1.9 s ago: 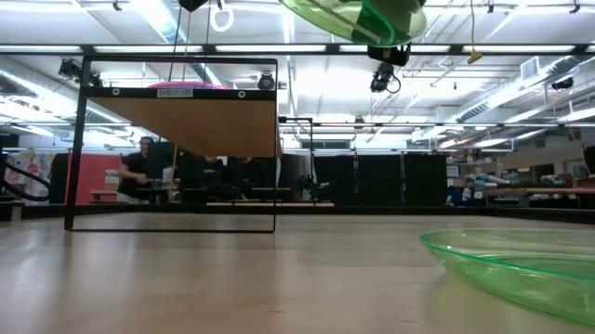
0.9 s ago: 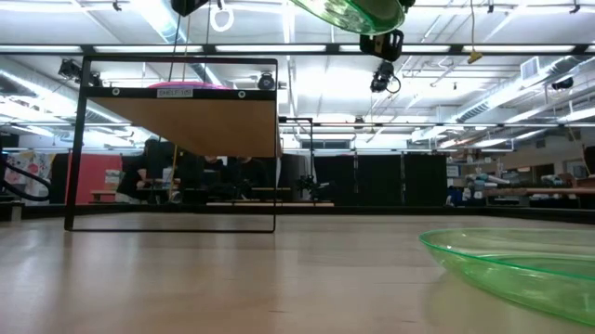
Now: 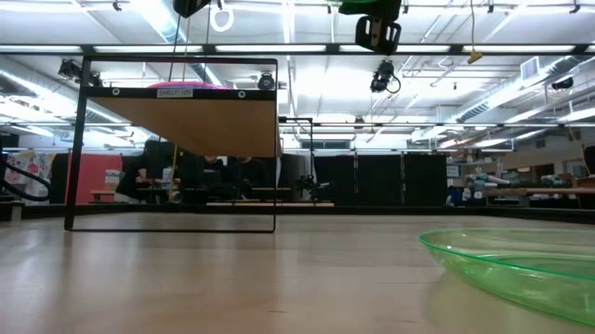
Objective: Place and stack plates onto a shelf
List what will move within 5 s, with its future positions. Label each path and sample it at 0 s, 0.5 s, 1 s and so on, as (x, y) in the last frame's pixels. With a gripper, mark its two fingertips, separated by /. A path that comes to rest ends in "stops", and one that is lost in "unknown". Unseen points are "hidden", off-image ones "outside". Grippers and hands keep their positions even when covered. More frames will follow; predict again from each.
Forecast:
translucent green plate: (346, 0) hidden hidden hidden (297, 23) (254, 69) (226, 85) hidden hidden hidden hidden
robot's left gripper: outside outside outside outside (272, 19)/(272, 19) (236, 76)/(236, 76) (216, 90)/(217, 90) (219, 112)/(220, 112) (217, 112)/(221, 112) (213, 113)/(225, 111) (231, 101)/(242, 96)
robot's right gripper: (343, 5)/(343, 15) outside outside outside/(438, 3) (419, 13)/(415, 27) (413, 6)/(407, 23) outside/(405, 12) outside/(405, 5) outside/(405, 5) outside/(405, 5) outside

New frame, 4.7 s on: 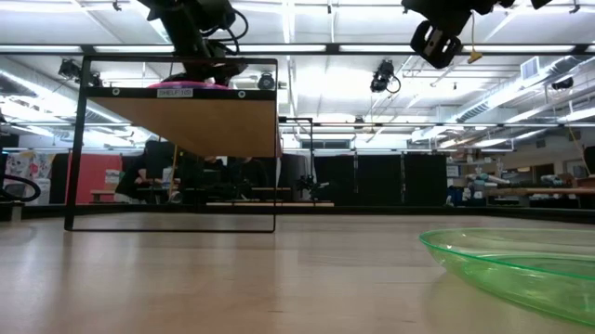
translucent green plate: (544, 266) (544, 266) (545, 266) (548, 265) (551, 263) (552, 263) (551, 263) (550, 263) (553, 257) (549, 245) (512, 238)
robot's left gripper: (215, 113)/(228, 110) (242, 91)/(252, 84) (261, 57)/(270, 42) (268, 26)/(274, 6) (268, 23)/(275, 3) (270, 22)/(277, 1) (270, 21)/outside (271, 21)/outside (271, 21)/outside (271, 21)/outside (270, 18)/outside
robot's right gripper: outside/(406, 5) outside (541, 5)/(528, 31) (573, 114)/(560, 131) outside outside (540, 206)/(527, 213) (544, 234)/(531, 239) (547, 241)/(535, 244) (546, 241)/(544, 241) (503, 221)/(503, 222)

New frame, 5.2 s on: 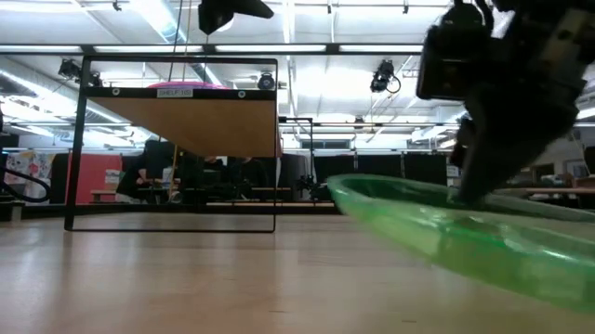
translucent green plate: (497, 235) (404, 155) (325, 58) (310, 52) (303, 42) (300, 42) (293, 51) (289, 52) (285, 22) (265, 0) hidden
robot's left gripper: (269, 12)/outside outside (166, 10)/outside (174, 28)/outside (179, 27)/outside (183, 19)/outside (185, 12)/(190, 1) (187, 10)/(191, 2) (188, 12)/(189, 9) (184, 9)/(184, 8) outside
robot's right gripper: (466, 202)/(466, 202) (395, 158)/(395, 158) (350, 114)/(350, 114) (345, 111)/(345, 111) (337, 99)/(337, 100) (337, 99)/(337, 99) (335, 97)/(335, 100) (333, 90)/(334, 101) (373, 41)/(365, 76) outside/(388, 4) outside/(425, 0)

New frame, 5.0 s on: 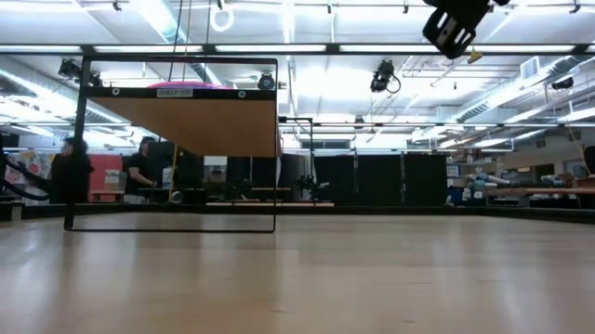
translucent green plate: hidden hidden (204, 68) (206, 72) (197, 81) (193, 87) stops
robot's left gripper: outside outside (157, 52)/(158, 52) (163, 68)/(164, 68) (164, 76)/(169, 73) (161, 77)/(171, 72) (210, 51)/(216, 43) outside outside (158, 14)/(149, 3) (167, 52)/(162, 45)
robot's right gripper: outside/(425, 0) outside/(423, 12) outside/(423, 16) outside/(423, 16) outside/(423, 16) outside/(423, 16) outside/(392, 17) outside outside outside outside

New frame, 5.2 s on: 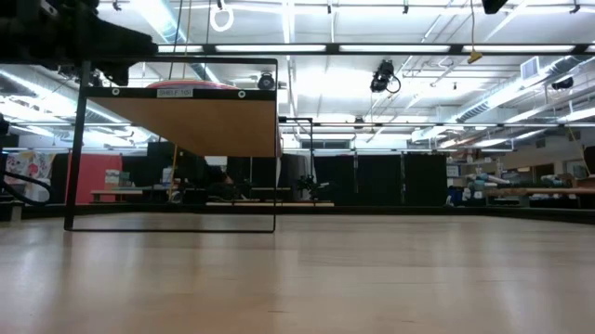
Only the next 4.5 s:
robot's left gripper: (159, 47)/(152, 40) (147, 55)/(140, 48) (149, 45)/(141, 38) (153, 59)/(145, 53) (153, 60)/(145, 54) (154, 67)/(147, 61) stops
robot's right gripper: outside outside outside outside (495, 15)/(494, 17) (478, 38)/(477, 40) (470, 70)/(469, 71) stops

